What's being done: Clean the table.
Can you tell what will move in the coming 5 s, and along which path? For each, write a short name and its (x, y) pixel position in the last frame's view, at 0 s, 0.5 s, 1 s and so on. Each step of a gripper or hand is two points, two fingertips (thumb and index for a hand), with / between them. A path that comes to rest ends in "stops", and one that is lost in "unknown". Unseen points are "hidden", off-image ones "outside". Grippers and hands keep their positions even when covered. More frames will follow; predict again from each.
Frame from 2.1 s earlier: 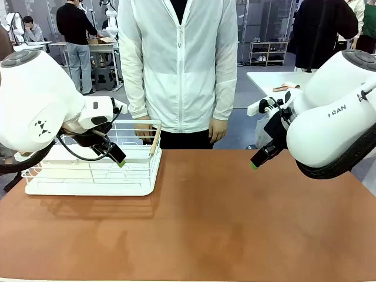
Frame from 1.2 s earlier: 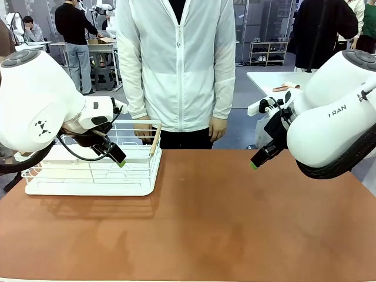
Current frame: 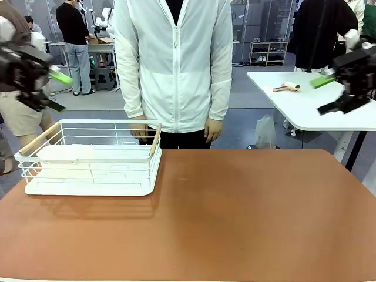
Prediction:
pink-handled lint roller: (288, 88) (288, 88) (288, 88) (288, 88) (288, 88) (288, 88) (292, 83) (299, 76) (231, 94) (170, 99) (154, 88)
hand on the left: (147, 135)/(146, 142) (149, 135)/(147, 142) (149, 135)/(148, 143) (149, 137)/(148, 144) (153, 139)/(151, 146) (187, 135)/(182, 142) (205, 131)/(201, 138) (203, 129)/(199, 135) (190, 106)/(189, 112) (167, 93)/(164, 99) (153, 89)/(149, 95)
hand on the right: (206, 136)/(207, 143) (207, 136)/(208, 142) (206, 135)/(208, 141) (205, 132)/(207, 138) (215, 118)/(217, 124) (251, 93)/(257, 96) (281, 79)/(284, 81) (298, 74)/(294, 80) (234, 87)/(236, 94) (176, 86)/(175, 91) (193, 106)/(191, 112)
robot's left gripper: (75, 89)/(69, 113) outside/(3, 99) outside outside stops
robot's right gripper: (314, 111)/(308, 87) (375, 114)/outside outside outside stops

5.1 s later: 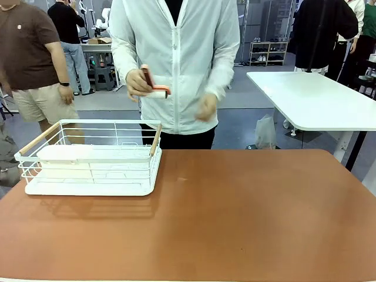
pink-handled lint roller: (153, 86) (103, 82) (72, 89) (74, 89) (75, 90) (76, 92) (76, 96) stops
hand on the left: (151, 89)/(146, 95) (102, 85)/(97, 93) (73, 84)/(75, 96) (76, 83)/(76, 96) (77, 84)/(78, 97) (77, 86)/(78, 99) (78, 89)/(79, 102) (78, 92)/(79, 105) (79, 92)/(80, 105) stops
hand on the right: (200, 112)/(197, 118) (231, 136)/(231, 141) (230, 143)/(230, 148) (239, 143)/(242, 149) (240, 144)/(243, 150) (238, 144)/(240, 150) (234, 144)/(237, 150) (231, 144)/(233, 150) (230, 144)/(233, 149) (229, 143)/(232, 149) (228, 143)/(229, 149)
robot's left gripper: outside outside outside outside (29, 51)/(22, 85) (56, 68)/(45, 97) (67, 72)/(55, 100) (70, 78)/(58, 104) (71, 85)/(65, 99) (69, 91)/(68, 93) (70, 89)/(67, 95)

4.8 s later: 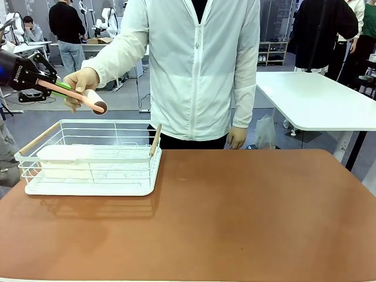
white wire dish rack: (90, 159) (90, 159) (90, 159) (90, 159) (90, 159) (90, 158) (89, 155) (137, 137) (186, 120) (191, 114) (196, 108)
hand on the left: (79, 90)/(81, 104) (78, 91)/(86, 106) (145, 132)/(142, 138) (131, 133)/(129, 140) (118, 134)/(115, 143) (97, 132)/(94, 143) (63, 124)/(60, 140) (100, 115)/(97, 130) (137, 106)/(133, 119) (144, 100)/(140, 115) (151, 94)/(146, 111)
hand on the right: (229, 143)/(231, 149) (226, 143)/(227, 149) (222, 145)/(224, 149) (211, 142)/(211, 147) (200, 139)/(199, 145) (184, 136)/(183, 146) (160, 133)/(163, 152) (197, 117)/(200, 134) (233, 101)/(238, 116) (235, 99)/(239, 112) (236, 96)/(240, 108)

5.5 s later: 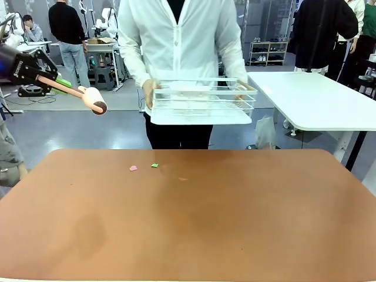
white wire dish rack: (201, 102) (191, 101) (180, 101) (182, 101) (185, 102) stops
pink-handled lint roller: (78, 95) (77, 107) (76, 119) (76, 132) (77, 135) (83, 137) (89, 143) (94, 148) (98, 152) (102, 157) (119, 159)
hand on the left: (159, 88)/(152, 106) (149, 88)/(144, 105) (139, 88)/(135, 104) (142, 87)/(138, 102) (145, 87)/(140, 102) stops
hand on the right: (237, 94)/(240, 103) (228, 91)/(230, 102) (218, 88)/(219, 100) (223, 87)/(224, 100) (226, 88)/(227, 101) stops
robot's left gripper: (70, 87)/(67, 93) (71, 86)/(67, 91) (72, 107)/(68, 111) (70, 125)/(66, 128) (72, 125)/(68, 128) (75, 127)/(72, 130) (83, 133)/(80, 136) (88, 142)/(84, 145) (90, 148)/(86, 151) (95, 151)/(92, 154) (111, 152)/(107, 155)

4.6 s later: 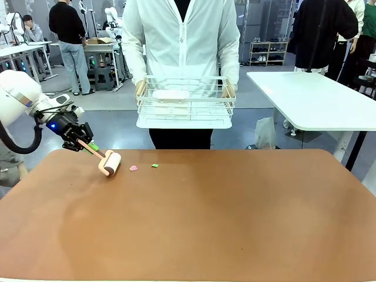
pink-handled lint roller: (103, 158) (123, 159) (143, 160) (157, 161) (160, 159) (149, 146) (117, 131) (79, 132) (42, 134) stops
green paper scrap: (154, 166) hidden hidden hidden (167, 155) (156, 143) (125, 130) (88, 133) (51, 135) stops
hand on the right: (225, 89)/(227, 102) (225, 89)/(227, 102) (226, 89)/(228, 103) (226, 89)/(228, 103) (227, 89)/(229, 103) (227, 89)/(229, 103) (227, 89)/(229, 102) (228, 88)/(229, 102) (228, 88)/(230, 102) (230, 90)/(232, 105) (232, 93)/(233, 107)
robot's left gripper: (97, 151)/(94, 154) (115, 152)/(111, 155) (137, 154)/(134, 157) (153, 154)/(150, 157) (154, 154)/(151, 158) (149, 134)/(146, 137) (112, 114)/(107, 116) (51, 120)/(45, 120) (38, 123)/(32, 123) stops

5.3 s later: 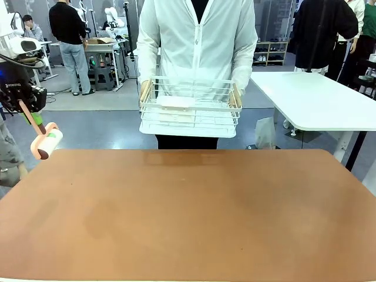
white wire dish rack: (190, 107) (183, 131) (176, 154) (175, 160) stops
pink-handled lint roller: (42, 134) (42, 134) (42, 134) (42, 134) (42, 134) (42, 134) (45, 133) (52, 131) (59, 129) (66, 134) (69, 139)
hand on the left: (150, 88)/(143, 103) (138, 108)/(130, 123) (126, 128)/(116, 142) (127, 130)/(120, 142) (133, 129)/(129, 138) (148, 131)/(144, 138) (156, 132)/(152, 139) (153, 133)/(150, 140) (149, 135)/(147, 142) (151, 135)/(149, 142) (154, 136)/(152, 143)
hand on the right: (233, 94)/(234, 109) (232, 112)/(238, 128) (232, 130)/(242, 147) (230, 132)/(236, 145) (227, 131)/(228, 140) (222, 134)/(222, 143) (218, 136)/(218, 144) (217, 134)/(217, 141) (216, 132)/(217, 139) (212, 133)/(214, 140) (209, 136)/(211, 143)
robot's left gripper: (39, 123)/(32, 123) (39, 123)/(32, 123) (39, 123)/(32, 123) (39, 123)/(32, 123) (39, 123)/(32, 123) (39, 123)/(32, 123) (39, 123)/(32, 123) (42, 123)/(35, 123) (56, 120)/(49, 123) (62, 122)/(58, 125) (66, 135)/(62, 139)

